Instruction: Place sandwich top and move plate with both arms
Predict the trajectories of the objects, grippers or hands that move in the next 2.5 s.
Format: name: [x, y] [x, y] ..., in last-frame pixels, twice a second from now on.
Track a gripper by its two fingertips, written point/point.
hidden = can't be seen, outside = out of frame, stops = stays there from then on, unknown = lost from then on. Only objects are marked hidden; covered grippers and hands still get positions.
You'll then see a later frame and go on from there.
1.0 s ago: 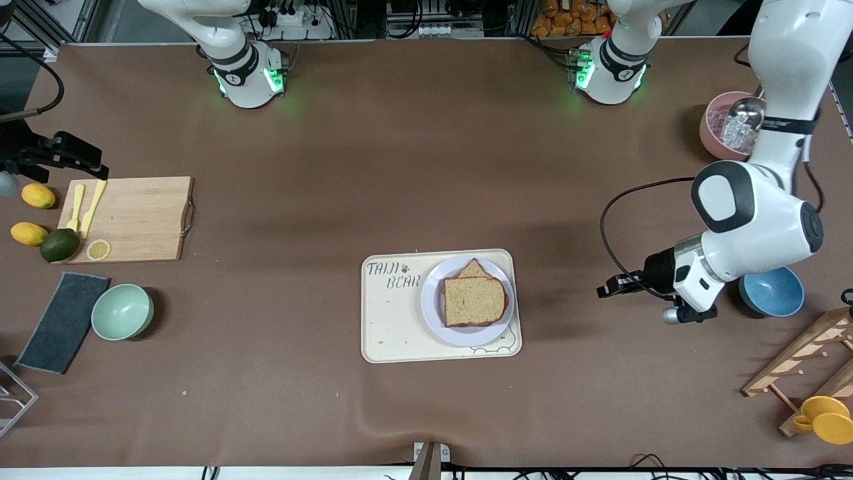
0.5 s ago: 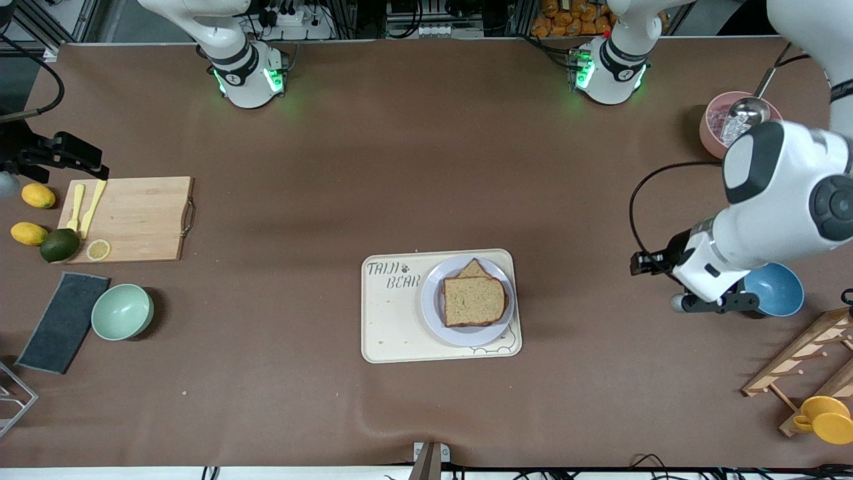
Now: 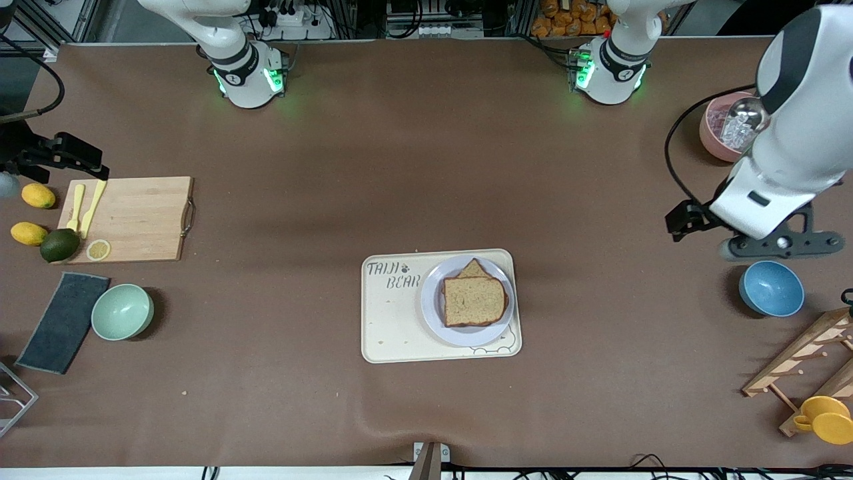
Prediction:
robot's left gripper: [675, 238]/[730, 235] [717, 223]/[777, 215] [727, 207]/[786, 197] [730, 199]/[788, 190] [722, 194]/[779, 186] [711, 195]/[765, 188]

